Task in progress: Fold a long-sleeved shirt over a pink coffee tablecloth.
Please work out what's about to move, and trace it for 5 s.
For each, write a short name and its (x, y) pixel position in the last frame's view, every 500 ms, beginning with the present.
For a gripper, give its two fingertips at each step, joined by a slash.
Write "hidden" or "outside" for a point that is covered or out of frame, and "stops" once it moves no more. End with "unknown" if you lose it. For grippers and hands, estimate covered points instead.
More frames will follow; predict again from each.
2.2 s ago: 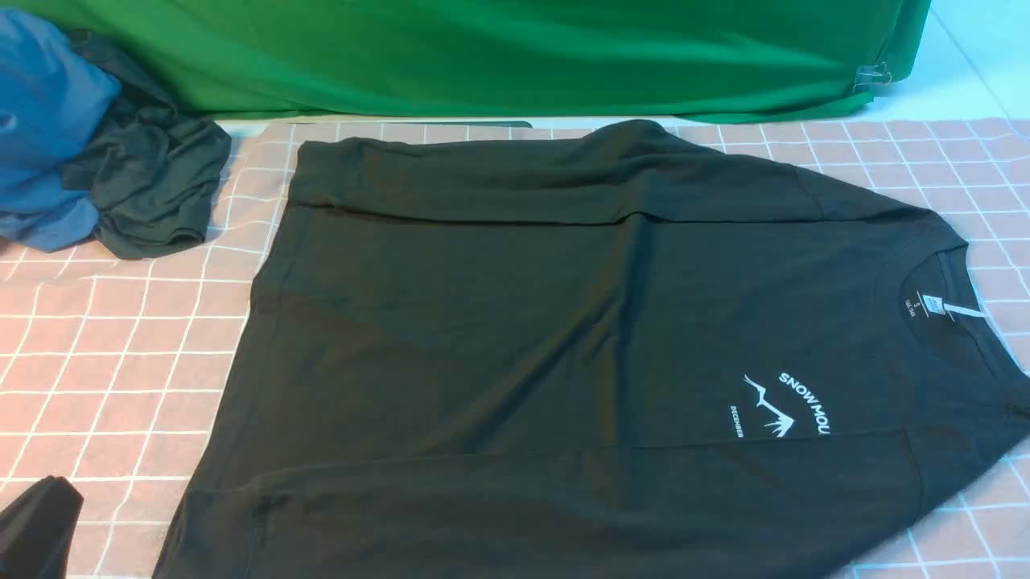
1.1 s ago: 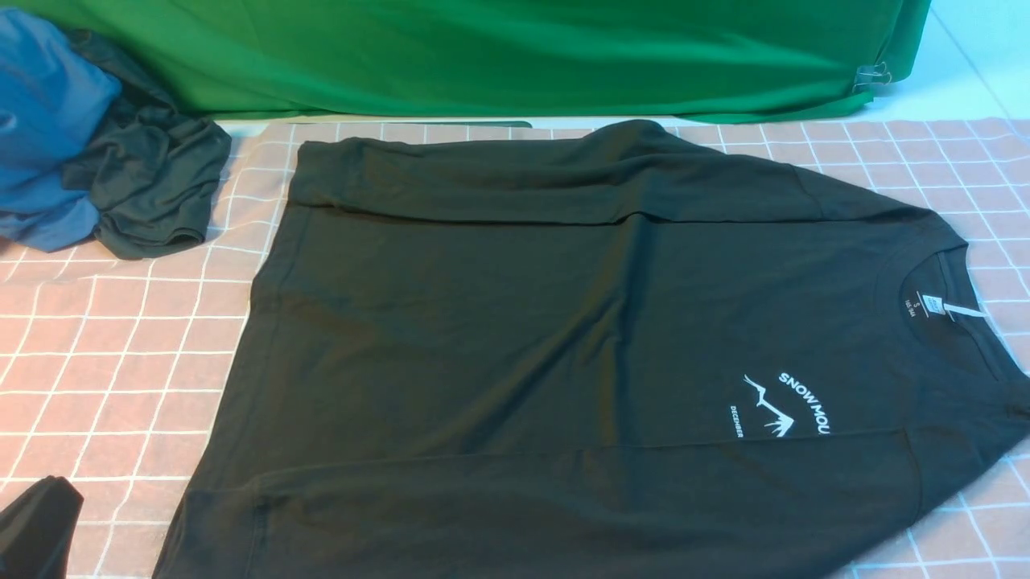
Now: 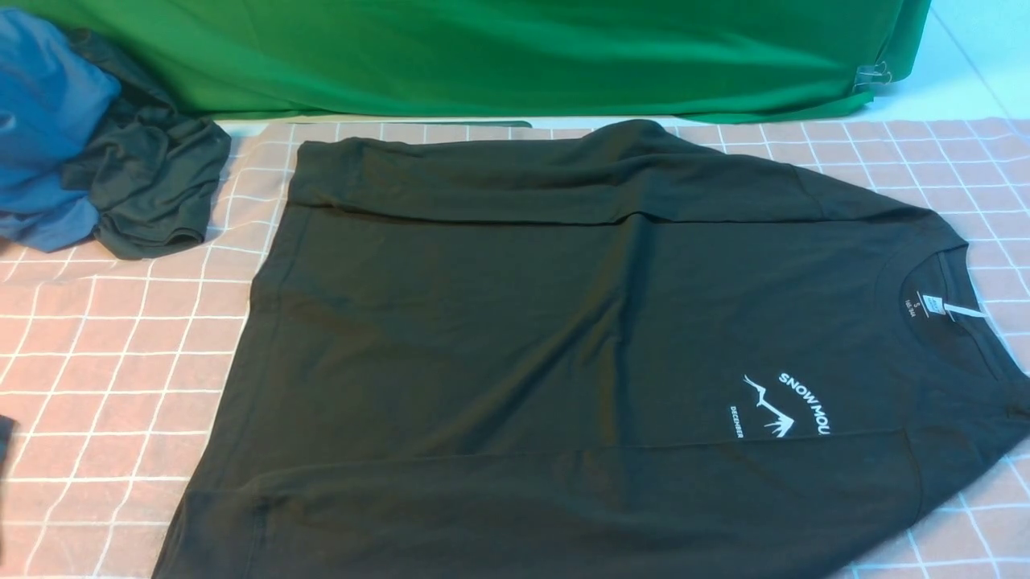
robot's left gripper: outside outside (196, 522)/(199, 521) (186, 448)/(193, 448) (174, 483)/(238, 483) (195, 497)/(222, 498) (199, 469)/(205, 469) (184, 498)/(224, 497) (185, 487)/(234, 486) (212, 493)/(221, 493) (201, 447)/(207, 447)
robot's right gripper: outside outside outside (965, 407)/(970, 406) (961, 371)/(966, 369) stops

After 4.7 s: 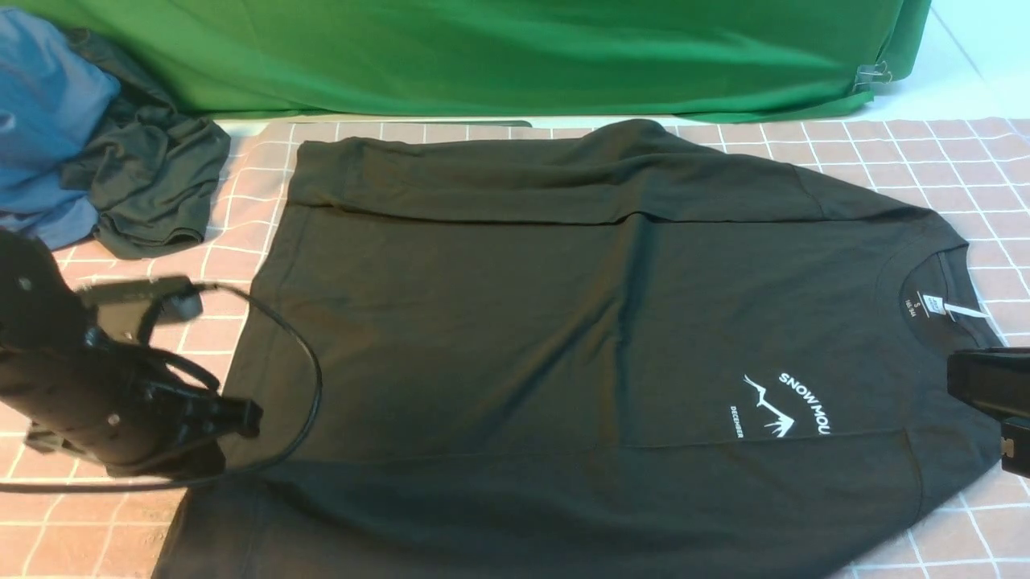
black long-sleeved shirt: (576, 367) (576, 367) (571, 363) (565, 357) (559, 352) stops
robot's left gripper: (207, 470)/(213, 470) (203, 439)/(209, 439) (212, 295)/(218, 295) (243, 256)/(249, 256) (247, 215)/(252, 215) (247, 186)/(253, 186) (219, 140)/(268, 134) (268, 152)/(312, 136) (286, 170)/(327, 156) (303, 182)/(317, 178) (304, 162)/(305, 161)
robot's right gripper: (957, 371)/(967, 369) (957, 371)/(967, 369) (957, 365)/(967, 363) (957, 354)/(968, 351) stops

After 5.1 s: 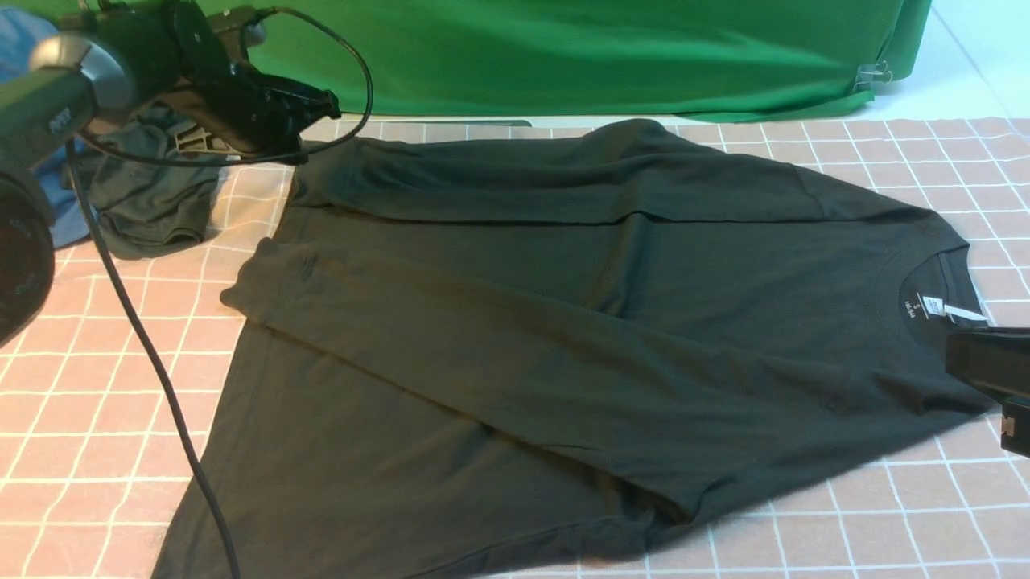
robot's left gripper: (302, 154)/(303, 154) (291, 178)/(304, 176) (290, 192)/(311, 189) (281, 174)/(284, 174) (270, 171)/(273, 171) (277, 182)/(280, 182) (262, 200)/(266, 200) (251, 305)/(254, 305) (234, 354)/(237, 354) (227, 380)/(230, 379) (215, 392)/(236, 391)
robot's right gripper: (956, 350)/(969, 347) (956, 350)/(969, 347) (956, 350)/(969, 347) (955, 351)/(970, 347) (955, 351)/(971, 347) (953, 351)/(972, 347) (943, 396)/(962, 390) (939, 403)/(958, 398) stops

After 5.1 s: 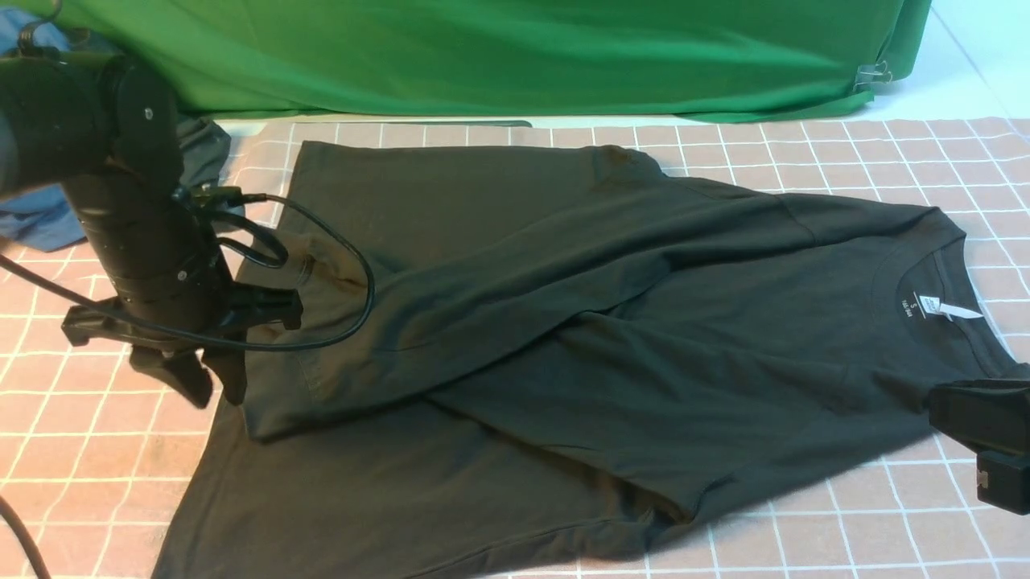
robot's left gripper: (207, 395)/(238, 394) (157, 517)/(214, 508) outside/(204, 567) outside/(221, 560) (173, 560)/(180, 558) (141, 532)/(149, 531) (143, 558)/(151, 556) (149, 556)/(156, 554) (152, 553)/(159, 551) (156, 548)/(163, 546) (154, 540)/(161, 538)
robot's right gripper: (937, 404)/(960, 398) (936, 415)/(961, 409) (935, 416)/(962, 409) (935, 416)/(962, 409) (964, 441)/(992, 432) (978, 467)/(1000, 461) (871, 438)/(939, 446) (840, 414)/(910, 428) (842, 442)/(907, 462) (871, 457)/(877, 458) (969, 436)/(975, 436)

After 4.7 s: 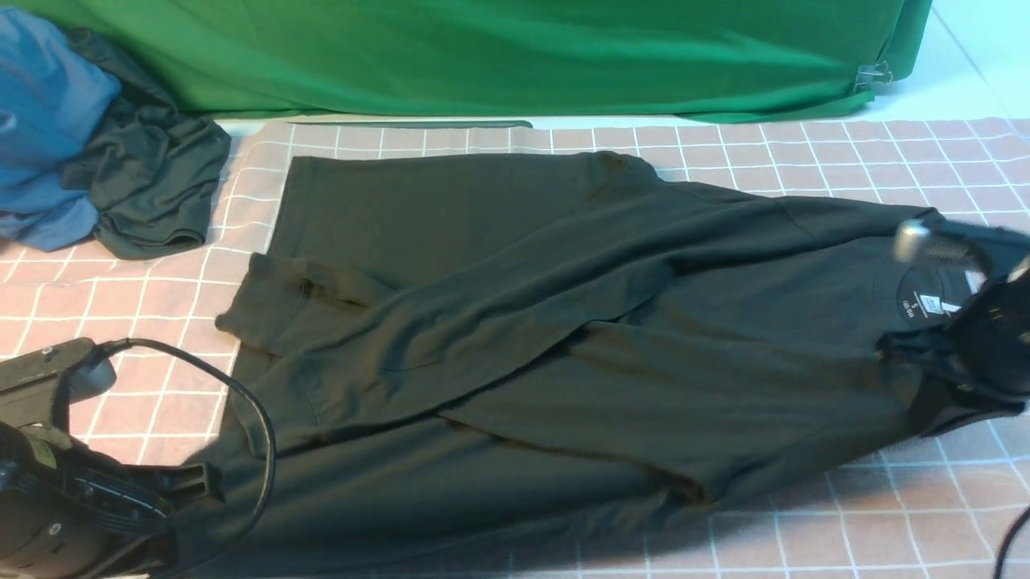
black long-sleeved shirt: (549, 357) (589, 338) (600, 300) (612, 263) (619, 248) stops
robot's left gripper: (152, 550)/(160, 548) (156, 471)/(163, 469) (197, 280)/(204, 277) (272, 159)/(277, 157) (294, 162)/(299, 160) (294, 160)/(298, 158) (295, 157)/(300, 155) (302, 157)/(307, 155) (306, 147)/(311, 145) (296, 125)/(307, 119) (349, 162)/(370, 150)
robot's right gripper: (919, 426)/(925, 427) (974, 430)/(980, 431) (960, 327)/(966, 328) (898, 234)/(903, 234) (863, 187)/(870, 188) (771, 144)/(801, 141) (664, 212)/(667, 211) (647, 185)/(650, 184) (683, 133)/(686, 132) (670, 159)/(673, 159) (672, 181)/(675, 181)

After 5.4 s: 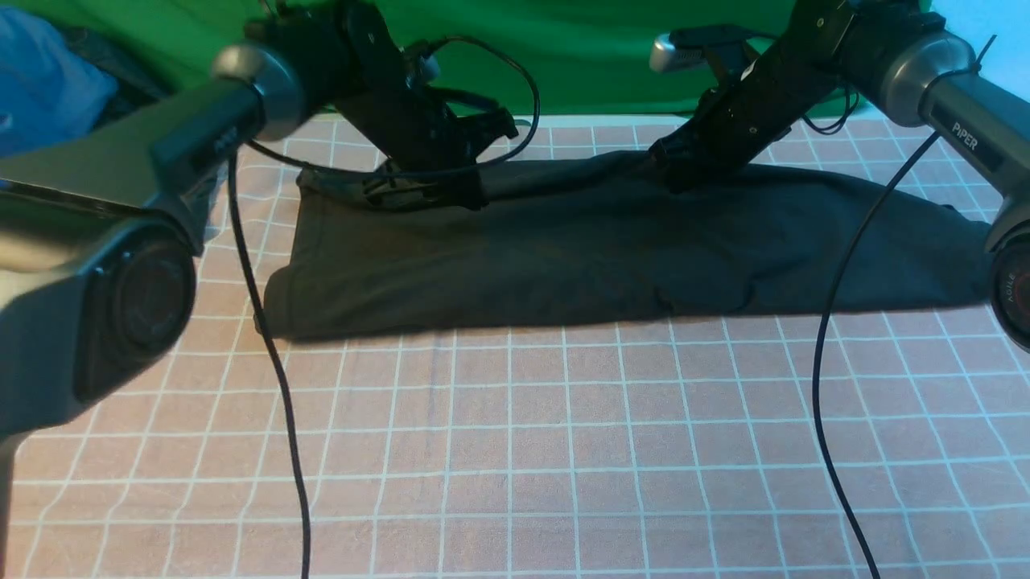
black long-sleeved shirt: (620, 243) (620, 243) (620, 243) (620, 243) (620, 243) (616, 245) (606, 249) (588, 254) (581, 256) (560, 277) (539, 298)
robot's left gripper: (483, 197)/(485, 196) (480, 189)/(481, 188) (378, 143)/(379, 142) (270, 132)/(272, 131) (252, 284)/(282, 274) (272, 334)/(334, 313) (266, 318)/(289, 313) (223, 310)/(248, 307) (223, 310)/(248, 307) (214, 300)/(239, 297) (63, 396)/(92, 384)
robot's right gripper: (672, 182)/(675, 181) (672, 184)/(675, 183) (690, 183)/(693, 182) (862, 56)/(867, 55) (909, 132)/(914, 131) (916, 118)/(921, 117) outside (980, 228)/outside (907, 302)/(973, 317) (915, 298)/(921, 298) (960, 367)/(968, 368)

